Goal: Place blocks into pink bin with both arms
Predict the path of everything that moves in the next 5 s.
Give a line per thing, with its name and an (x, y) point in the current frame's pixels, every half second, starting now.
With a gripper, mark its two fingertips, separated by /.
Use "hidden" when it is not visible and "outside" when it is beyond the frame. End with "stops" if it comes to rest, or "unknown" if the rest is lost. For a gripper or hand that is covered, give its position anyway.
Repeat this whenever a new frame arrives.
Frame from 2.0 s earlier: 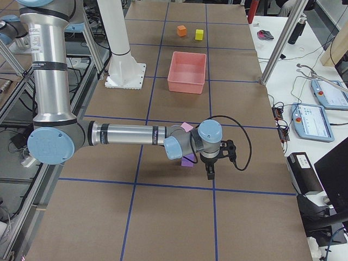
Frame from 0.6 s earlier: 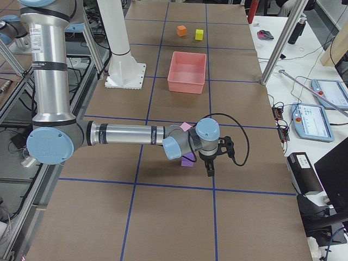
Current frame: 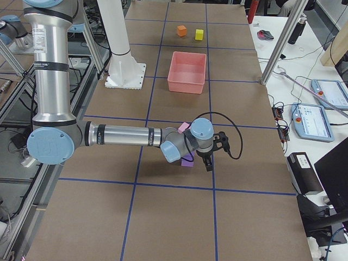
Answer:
purple block: (187, 160) (187, 160) (187, 160) (189, 157) (196, 140) (201, 119) (199, 87) (190, 75) (185, 76) (180, 78) (177, 79)
robot's left gripper: outside/(199, 2) (199, 1)/(199, 5) (199, 1)/(199, 5) (198, 1)/(199, 6) (196, 6)/(197, 10) (189, 14)/(191, 19) (182, 20)/(184, 25) (179, 23)/(181, 29) (179, 25)/(181, 31) (180, 27)/(181, 33) (181, 29)/(182, 33)
robot's right gripper: (203, 148)/(208, 164) (199, 144)/(200, 160) (190, 147)/(191, 162) (188, 150)/(189, 164) (190, 146)/(190, 156) (204, 115)/(202, 124) (201, 83)/(198, 91) (192, 69)/(189, 76) (183, 69)/(180, 76) (179, 71)/(176, 79) (182, 65)/(178, 76)

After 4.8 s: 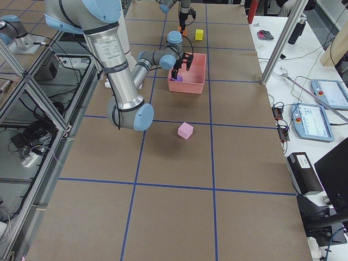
pink block: (185, 130) (185, 130) (185, 130) (185, 130) (185, 130) (185, 130) (185, 130) (186, 129) (186, 127) (188, 107) (190, 85)
orange block: (182, 31) (185, 32) (188, 34) (187, 48) (186, 59) (186, 65) (186, 66) (184, 68) (180, 69) stops
robot's left gripper: (180, 29)/(181, 33) (182, 28)/(183, 32) (185, 33)/(187, 37) (184, 48)/(186, 53) (185, 57)/(186, 63) (184, 61)/(185, 67) (183, 62)/(185, 68) (183, 60)/(185, 68) (190, 48)/(192, 55) (195, 28)/(194, 35) (200, 17)/(198, 24)
robot's right gripper: (180, 68)/(176, 78) (188, 67)/(183, 77) (192, 85)/(190, 97) (191, 105)/(188, 116) (189, 114)/(184, 125) (191, 121)/(184, 131) (186, 123)/(180, 134) (184, 126)/(178, 136) (185, 123)/(180, 130) (194, 95)/(190, 102) (194, 72)/(190, 78)

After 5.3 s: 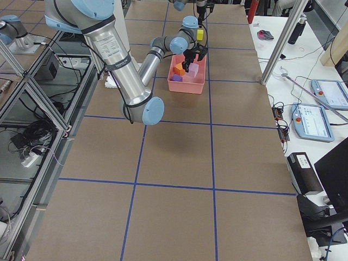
pink block: (192, 70) (189, 70) (186, 71) (184, 72) (183, 74) (184, 76) (184, 76) hidden hidden hidden hidden
robot's left gripper: (203, 20)/(200, 27) (204, 24)/(203, 31) (204, 26)/(203, 33) (203, 29)/(202, 35) (201, 33)/(201, 37) (200, 34)/(200, 38) (203, 34)/(204, 38) (197, 41)/(199, 45) (194, 59)/(195, 63) (196, 65)/(198, 69) (198, 60)/(200, 67)
robot's right gripper: (191, 66)/(187, 72) (187, 66)/(184, 72) (184, 68)/(180, 73) (181, 70)/(177, 75) (184, 66)/(178, 74) (194, 66)/(187, 75) (200, 82)/(194, 93) (197, 95)/(193, 105) (196, 99)/(192, 110) stops

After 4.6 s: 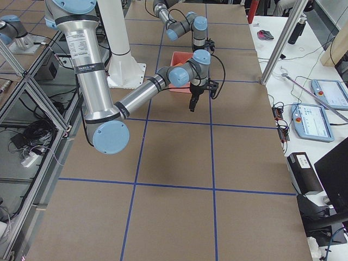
robot's left gripper: (197, 65)/(198, 69) (198, 57)/(200, 64) (193, 35)/(193, 41) (197, 9)/(195, 14) outside outside outside outside outside outside outside
robot's right gripper: (196, 100)/(192, 111) (197, 101)/(193, 112) (202, 110)/(199, 122) (200, 129)/(200, 144) (190, 155)/(191, 173) (190, 159)/(192, 179) (192, 159)/(194, 178) (193, 160)/(195, 179) (193, 161)/(194, 180) stops

